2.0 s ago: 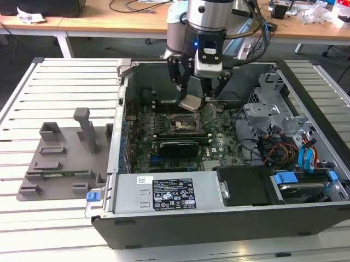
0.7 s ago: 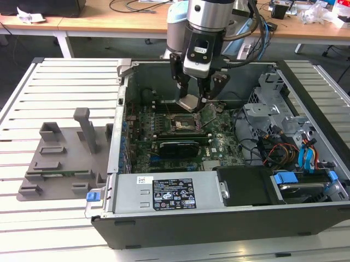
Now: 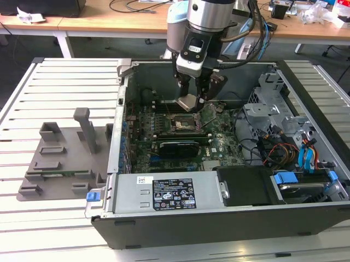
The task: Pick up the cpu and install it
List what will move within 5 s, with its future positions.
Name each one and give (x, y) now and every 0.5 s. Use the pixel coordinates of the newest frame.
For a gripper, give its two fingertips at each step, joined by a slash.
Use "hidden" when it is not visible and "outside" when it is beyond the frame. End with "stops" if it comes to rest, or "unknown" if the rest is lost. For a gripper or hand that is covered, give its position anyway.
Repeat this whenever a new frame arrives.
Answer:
gripper: (197, 108)/(184, 98) (196, 108)/(184, 98) (195, 108)/(184, 97) (194, 108)/(185, 97) (193, 108)/(185, 96) (192, 108)/(186, 96) (191, 108)/(186, 96) stops

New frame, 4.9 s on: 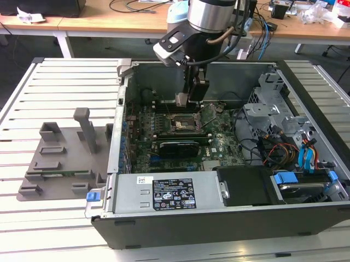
gripper: (189, 108)/(187, 95) (189, 108)/(187, 95) (189, 107)/(187, 95) (189, 108)/(187, 95) (190, 107)/(187, 94) (195, 107)/(192, 95) stops

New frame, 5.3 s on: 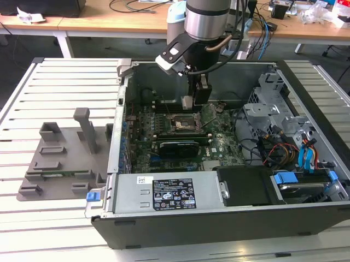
silver square CPU: (189, 103) (189, 105) (189, 107) (188, 108) (188, 109) (188, 110) (188, 111) (187, 112) (187, 113) stops
gripper: (195, 110)/(192, 98) (195, 113)/(192, 101) (195, 114)/(191, 102) (194, 115)/(191, 103) (194, 117)/(191, 105) (194, 118)/(191, 106) (194, 118)/(190, 106) (193, 119)/(190, 107) (192, 120)/(189, 108) stops

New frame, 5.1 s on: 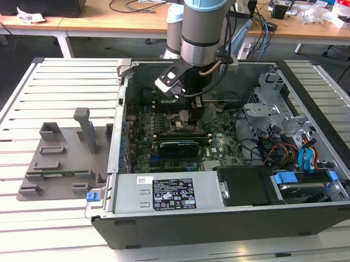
gripper: (191, 123)/(189, 111) (191, 124)/(188, 112) (191, 125)/(188, 113) (190, 126)/(187, 114) (188, 127)/(186, 115) (188, 129)/(185, 117) stops

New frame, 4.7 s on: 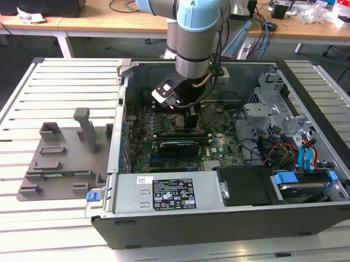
gripper: (187, 131)/(184, 116) (187, 132)/(184, 117) (187, 130)/(184, 116) (187, 130)/(184, 116) (187, 129)/(184, 117) (187, 130)/(184, 117) (188, 130)/(185, 117) (190, 130)/(187, 117) (191, 130)/(188, 117) (191, 128)/(188, 115) (191, 122)/(189, 113)

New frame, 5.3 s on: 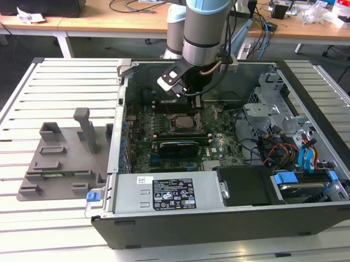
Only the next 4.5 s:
gripper: (190, 117)/(190, 114) (188, 115)/(188, 115) (187, 114)/(187, 114) (187, 112)/(187, 112) (187, 109)/(187, 109) (188, 107)/(188, 107) (188, 102)/(188, 102) (190, 93)/(190, 93) stops

